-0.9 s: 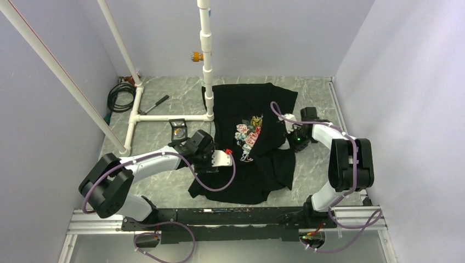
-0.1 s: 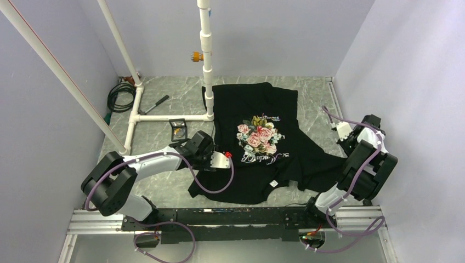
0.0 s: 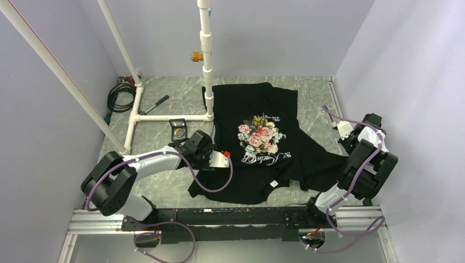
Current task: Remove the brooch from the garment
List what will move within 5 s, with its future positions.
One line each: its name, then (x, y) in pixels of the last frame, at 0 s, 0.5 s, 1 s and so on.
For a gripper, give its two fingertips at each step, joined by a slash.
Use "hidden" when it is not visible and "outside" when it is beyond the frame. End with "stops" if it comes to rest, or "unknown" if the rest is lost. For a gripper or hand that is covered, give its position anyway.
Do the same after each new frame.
robot's left gripper: (203, 152)/(202, 163) (200, 153)/(199, 167) (201, 169)/(199, 185) (204, 173)/(199, 191) (201, 182)/(200, 184) (186, 185)/(186, 186) (196, 152)/(193, 173) (206, 145)/(206, 166) (205, 145)/(206, 166) (202, 144)/(204, 165) (200, 143)/(203, 163)
robot's right gripper: (353, 159)/(353, 159) (355, 157)/(365, 151) (331, 159)/(341, 153) (319, 174)/(327, 169) (320, 177)/(327, 172) (326, 182)/(332, 175) (313, 129)/(324, 122) (287, 103)/(297, 100) (292, 99)/(296, 98) (304, 93)/(305, 93) (308, 90)/(312, 87)

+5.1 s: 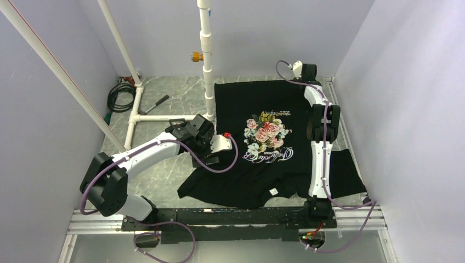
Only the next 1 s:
robot's left gripper: (201, 142)/(204, 163) (199, 136)/(205, 156) (164, 125)/(178, 138)
robot's right gripper: (308, 90)/(314, 86) (304, 92)/(321, 82) (296, 115)/(313, 106)

